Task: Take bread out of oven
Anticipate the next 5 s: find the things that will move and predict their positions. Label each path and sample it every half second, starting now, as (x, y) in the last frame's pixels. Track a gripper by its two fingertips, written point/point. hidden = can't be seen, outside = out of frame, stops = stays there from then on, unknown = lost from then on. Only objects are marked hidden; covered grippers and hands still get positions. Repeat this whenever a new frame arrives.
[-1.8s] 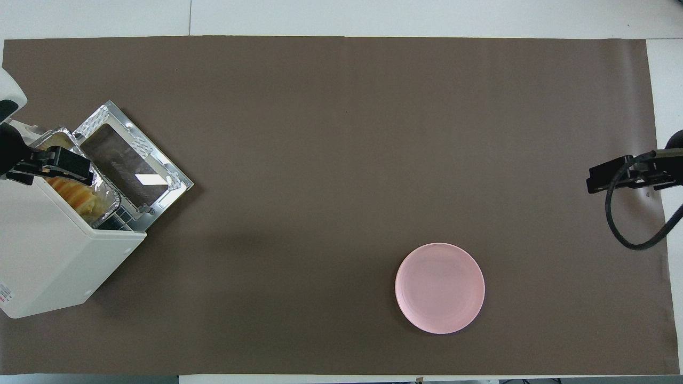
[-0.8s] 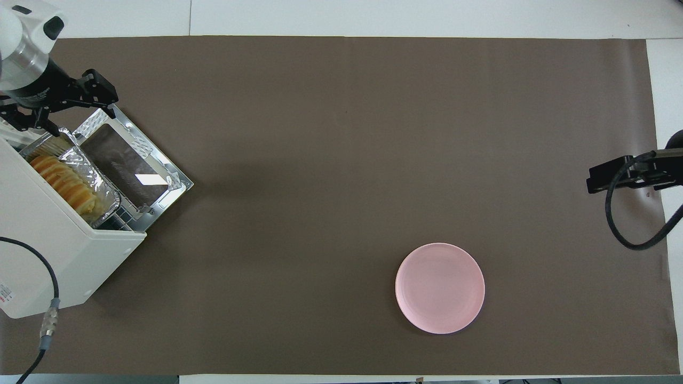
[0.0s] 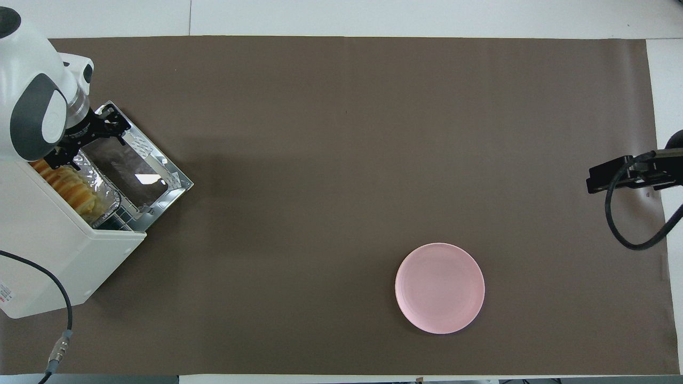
foil tray: (73, 178) (73, 178) (86, 176) (185, 168) (290, 173) (306, 178) (320, 181) stops
golden bread roll: (66, 186) (67, 185) (78, 180) (179, 166) (284, 167) (300, 172) (314, 176) stops
robot's left gripper: (117, 142)/(75, 165) (130, 156)/(94, 179) (119, 168)/(109, 174) (148, 136)/(147, 136) (321, 189)/(320, 189) (350, 196)/(349, 196) (335, 161)/(302, 166) (158, 121)/(104, 143) (59, 174)/outside (63, 192)/(2, 203) (76, 193)/(16, 202)

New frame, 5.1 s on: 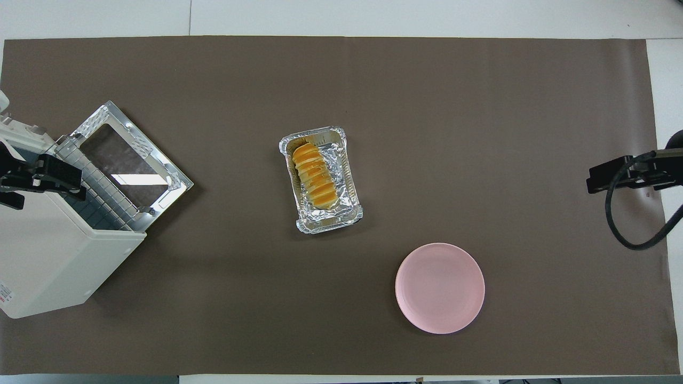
foil tray: (321, 180) (321, 180) (321, 180) (321, 180) (321, 180) (321, 180) (321, 180) (324, 177) (368, 146) (433, 146) (451, 162)
golden bread roll: (315, 176) (315, 176) (315, 176) (315, 176) (315, 176) (315, 176) (315, 176) (318, 173) (363, 144) (423, 143) (439, 158)
robot's right gripper: (654, 183)/(593, 186) (654, 183)/(593, 186) (660, 183)/(598, 185) (627, 177)/(569, 187) (454, 179)/(407, 184) (383, 185)/(345, 186) (372, 188)/(343, 185) (358, 189)/(352, 189) (381, 164)/(380, 164) (472, 157)/(472, 156) (478, 177)/(478, 177)

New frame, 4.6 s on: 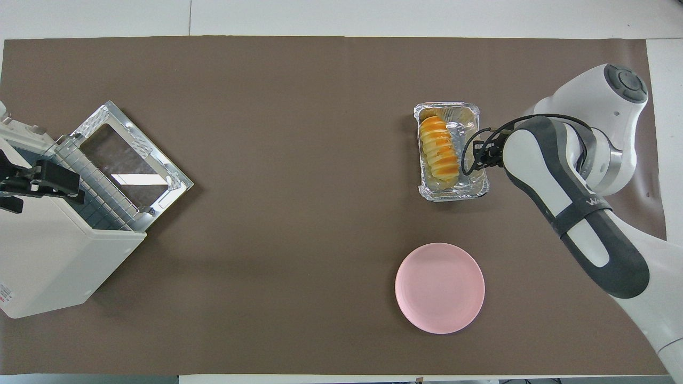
foil tray: (450, 151) (451, 166) (448, 178) stops
golden bread roll: (439, 147) (440, 162) (437, 173) (437, 174) (437, 174) (434, 174) (436, 168) (454, 224) (460, 277) (448, 282) (446, 280)
robot's right gripper: (477, 165)/(476, 165) (479, 181)/(478, 181) (482, 189)/(471, 187) (463, 173)/(426, 167) (457, 172)/(423, 165) (446, 174)/(430, 170) (440, 168)/(437, 168) (471, 200)/(467, 199) (462, 280)/(459, 280) (452, 281)/(449, 280) (450, 282)/(441, 279)

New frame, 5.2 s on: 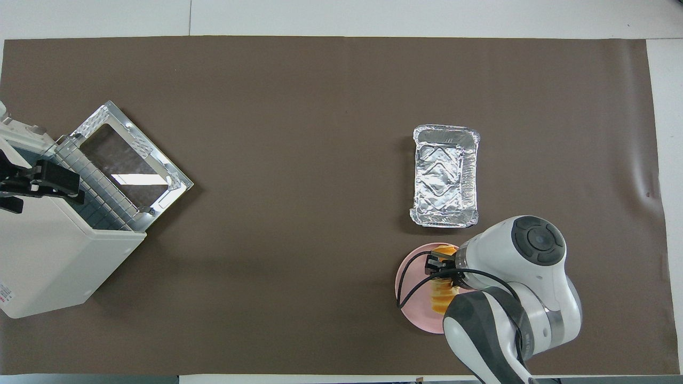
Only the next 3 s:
robot's right gripper: (453, 281)/(434, 276) (490, 236)/(446, 225) (571, 173)/(519, 177) (601, 165)/(546, 169) (623, 165)/(567, 166) (632, 165)/(574, 167) (632, 167)/(574, 169)

